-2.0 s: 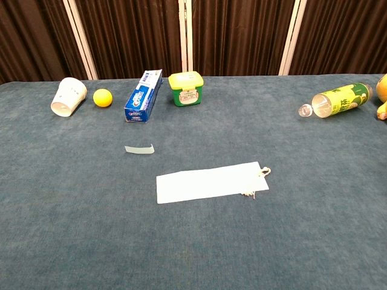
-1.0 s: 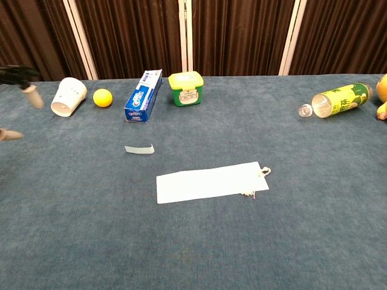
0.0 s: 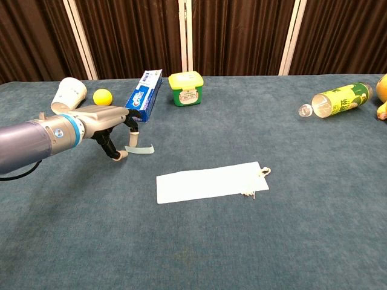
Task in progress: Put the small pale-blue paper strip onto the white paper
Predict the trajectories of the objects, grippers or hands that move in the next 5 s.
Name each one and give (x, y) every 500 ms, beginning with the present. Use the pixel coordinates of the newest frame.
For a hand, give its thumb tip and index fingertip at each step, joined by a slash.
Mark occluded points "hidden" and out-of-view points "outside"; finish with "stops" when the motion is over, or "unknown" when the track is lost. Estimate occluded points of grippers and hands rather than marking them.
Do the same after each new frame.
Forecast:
small pale-blue paper strip: (140, 150) (140, 155) (148, 152) (178, 156) (193, 170) (197, 172) stops
left robot hand: (127, 153)/(132, 146) (132, 152)/(136, 151) (141, 150)/(144, 148) (167, 156)/(174, 150) (174, 181)/(197, 153) (160, 155)/(189, 95) (71, 126)/(98, 60) outside outside outside outside
right robot hand: outside outside outside outside outside outside outside outside outside (283, 146)/(250, 134) (243, 158)/(221, 158)

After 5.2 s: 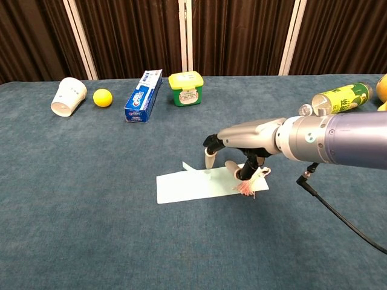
small pale-blue paper strip: (197, 172) (204, 184) (203, 186) (203, 186) (212, 176) (217, 174) stops
right robot hand: (227, 163)/(209, 168) (221, 173)/(203, 179) (219, 169)/(200, 174) (228, 172)/(210, 179) (236, 173)/(220, 180) (242, 177)/(226, 183) (245, 175)/(229, 183) (247, 175)/(232, 183) (250, 178)/(236, 187) (244, 175)/(230, 184) (242, 176)/(229, 185)

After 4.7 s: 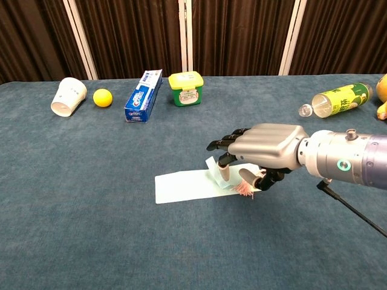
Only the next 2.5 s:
right robot hand: (241, 171)/(226, 180) (244, 180)/(230, 189) (244, 177)/(230, 186) (243, 175)/(230, 184) (268, 133)/(246, 138) outside

